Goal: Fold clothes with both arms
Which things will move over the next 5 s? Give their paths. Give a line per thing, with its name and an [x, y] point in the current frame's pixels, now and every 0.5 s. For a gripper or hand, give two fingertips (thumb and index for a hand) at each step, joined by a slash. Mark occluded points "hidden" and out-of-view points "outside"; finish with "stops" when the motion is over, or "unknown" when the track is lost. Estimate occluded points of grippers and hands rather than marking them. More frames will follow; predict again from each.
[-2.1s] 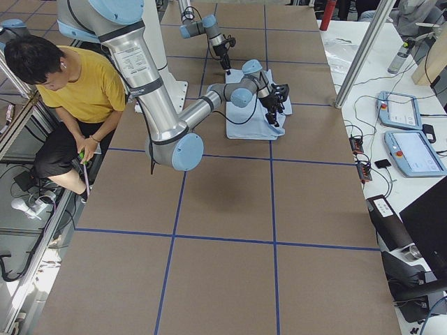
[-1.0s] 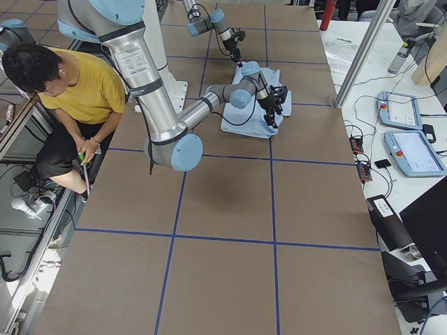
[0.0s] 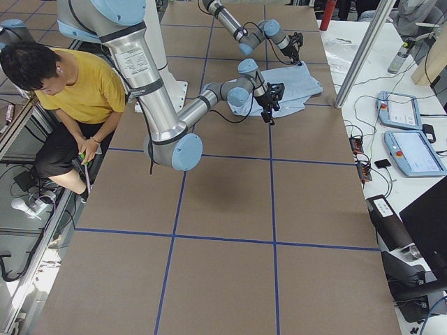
robot's left gripper: [300, 65]/[300, 66] [309, 64]/[309, 64] [301, 56]/[299, 63] [296, 55]/[294, 63] [294, 57]/[291, 65] stops
robot's right gripper: [277, 112]/[273, 125] [275, 108]/[272, 121] [276, 102]/[271, 114] [276, 101]/[270, 111] [274, 107]/[269, 115] [271, 110]/[266, 117] [270, 111]/[266, 118] [269, 114]/[268, 114] [270, 111]/[270, 111] [273, 110]/[273, 111] [274, 112]/[273, 114]

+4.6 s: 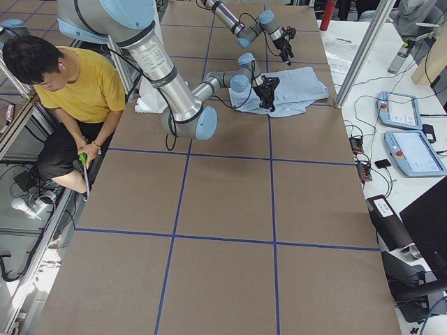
light blue shirt: [279, 91] [279, 91] [279, 91] [279, 91] [279, 91] [279, 91] [279, 91] [273, 100] [266, 109] stops
hand on the left: [86, 149]/[82, 155] [88, 146]/[85, 151] [90, 142]/[88, 147] stops
robot's right gripper: [273, 110]/[273, 112] [274, 112]/[273, 114] [274, 112]/[272, 115] [273, 113]/[271, 117] [273, 114]/[270, 118] [273, 113]/[270, 117] [272, 112]/[272, 113] [262, 116]/[262, 117] [253, 125]/[253, 126] [253, 125]/[251, 128] [256, 109]/[251, 119]

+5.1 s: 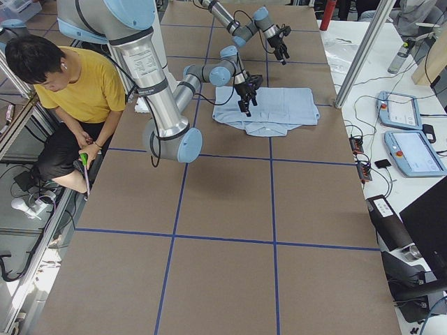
hand on the left: [92, 140]/[89, 147] [90, 140]/[88, 147] [89, 140]/[87, 148] [90, 140]/[88, 148] [91, 140]/[88, 147] [91, 140]/[88, 147] [91, 140]/[88, 147] [91, 140]/[89, 147] [89, 144]/[87, 152] [86, 151]/[83, 161] [86, 156]/[84, 166]
robot's left gripper: [287, 59]/[284, 65] [279, 58]/[273, 61] [279, 54]/[272, 57] stops
robot's right gripper: [255, 106]/[249, 117] [244, 104]/[239, 114] [231, 103]/[229, 112] [226, 108]/[228, 117] [228, 114]/[231, 122] [229, 121]/[232, 130] [234, 116]/[235, 127] [240, 105]/[240, 116] [228, 109]/[231, 116] [224, 110]/[225, 113] [226, 112]/[226, 112]

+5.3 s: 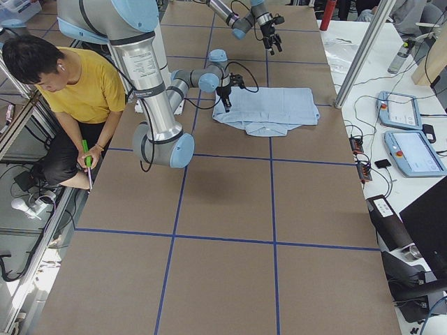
green-handled reacher stick: [88, 163] [87, 163] [87, 163] [88, 164] [88, 166] [87, 167] [86, 168] [84, 169] [81, 155] [77, 138] [77, 133]
hand on the left: [88, 157]/[86, 167] [87, 157]/[85, 167] [86, 156]/[85, 167] [90, 157]/[87, 167] [90, 158]/[87, 168] [89, 158]/[85, 168] [87, 156]/[83, 166] [86, 153]/[80, 162] [80, 139]/[77, 148] [73, 123]/[73, 131] [73, 119]/[73, 127]
hand on the right: [84, 155]/[90, 169] [83, 155]/[89, 169] [81, 154]/[88, 167] [73, 142]/[73, 155] [71, 141]/[69, 153] [72, 145]/[71, 156] [70, 144]/[70, 154] [68, 142]/[67, 152] [72, 138]/[69, 145] [77, 134]/[72, 138] [76, 129]/[72, 135]
robot's left gripper: [280, 52]/[273, 56] [280, 52]/[273, 55] [280, 52]/[273, 55] [280, 52]/[273, 55] [279, 52]/[272, 56] [278, 54]/[271, 57] [277, 54]/[270, 57] [276, 51]/[269, 54] [271, 49]/[264, 49] [260, 56]/[255, 58] [238, 68]/[235, 73]
robot's right gripper: [227, 112]/[227, 112] [228, 111]/[229, 114] [227, 111]/[229, 115] [228, 113]/[228, 113] [231, 114]/[231, 114] [226, 123]/[226, 123] [230, 121]/[229, 123] [245, 101]/[241, 112] [248, 97]/[246, 112] [244, 115]/[242, 131] [244, 118]/[242, 134]

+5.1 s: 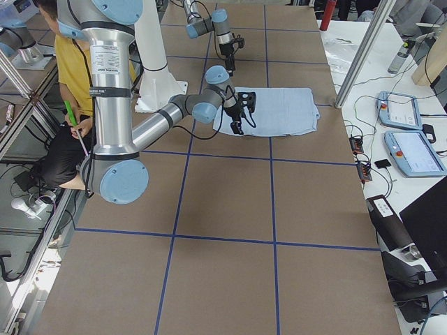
green-handled reacher stick: [77, 133] [74, 136] [70, 139] [69, 142] [73, 142] [77, 142] stops
hand on the left: [73, 119]/[73, 126] [72, 122]/[71, 129] [71, 125]/[68, 131] [72, 128]/[67, 134] [76, 129]/[72, 135] [80, 130]/[76, 136] stops
hand on the right: [75, 128]/[73, 135] [80, 134]/[79, 140] [86, 139]/[86, 145] [89, 143]/[91, 149] stops
robot's left gripper: [233, 72]/[231, 77] [225, 80]/[224, 86] [224, 85]/[224, 90] [221, 87]/[220, 92] [219, 89]/[219, 93] [220, 91]/[220, 91] stops
robot's right gripper: [244, 118]/[242, 134] [244, 118]/[242, 134] [245, 118]/[243, 134] [245, 119]/[243, 134] [245, 120]/[243, 135] [245, 119]/[242, 135] [235, 114]/[228, 128] [224, 104]/[213, 114] [220, 105]/[211, 112] [220, 110]/[212, 116] [219, 113]/[212, 118]

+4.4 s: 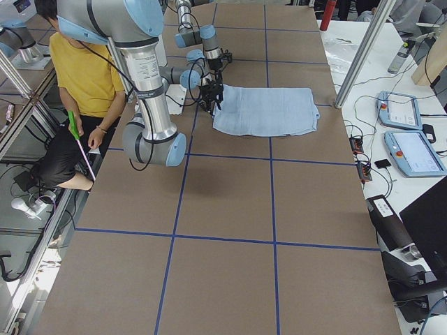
light blue shirt: [266, 112] [266, 111] [266, 111] [266, 111] [266, 111] [262, 107] [252, 106] [243, 105] [251, 105] [257, 104] [260, 103]
robot's left gripper: [222, 90]/[222, 90] [222, 89]/[222, 89] [222, 89]/[222, 89] [222, 89]/[222, 89] [221, 87]/[221, 87] [214, 78]/[214, 78] [200, 63]/[200, 63] [214, 60]/[214, 60] [246, 60]/[246, 60] [270, 66]/[270, 66] [280, 72]/[280, 72]
robot's right gripper: [220, 110]/[212, 115] [220, 113]/[212, 118] [218, 113]/[212, 118] [216, 115]/[216, 115] [219, 113]/[219, 113] [214, 100]/[214, 100] [202, 88]/[202, 88] [221, 86]/[221, 86] [250, 93]/[250, 93] [271, 96]/[271, 97] [279, 97]/[279, 97]

